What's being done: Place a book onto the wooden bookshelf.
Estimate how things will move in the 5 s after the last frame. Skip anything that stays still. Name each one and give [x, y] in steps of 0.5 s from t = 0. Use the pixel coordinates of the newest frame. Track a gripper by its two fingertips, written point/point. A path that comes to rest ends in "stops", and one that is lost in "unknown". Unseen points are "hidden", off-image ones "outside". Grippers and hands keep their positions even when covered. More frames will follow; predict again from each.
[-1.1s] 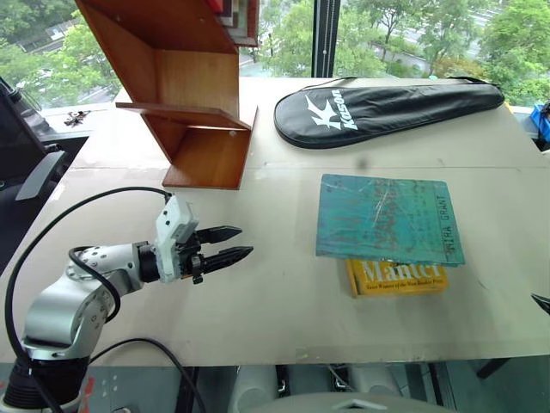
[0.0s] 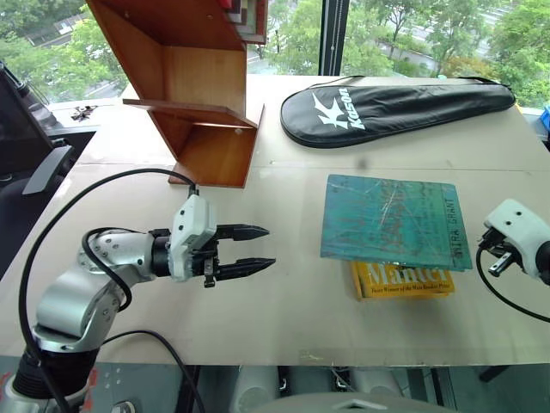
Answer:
teal hardcover book: [391, 220] [371, 216] [347, 210] [333, 204] [325, 196] [316, 187] [299, 111] [276, 35] [249, 31] [198, 73] [197, 94]
yellow paperback book: [394, 241] [376, 238] [353, 235] [344, 234] stops
left gripper: [269, 232]/[276, 261] [264, 231]/[274, 252] [258, 231]/[271, 244] [266, 221]/[277, 222] [274, 206]/[282, 206] [281, 192]/[287, 190] [276, 120]/[281, 115] [256, 31]/[261, 23] [227, 28]/[231, 19] [205, 74]/[207, 59] [224, 113]/[228, 107]
right gripper: [458, 234]/[454, 244] [437, 248]/[432, 258] [425, 264]/[419, 274] [431, 252]/[415, 278] [431, 234]/[409, 268] [431, 216]/[404, 259] [442, 185]/[414, 230] [452, 151]/[425, 197] [443, 149]/[418, 195] [438, 141]/[414, 189] [435, 144]/[412, 191]

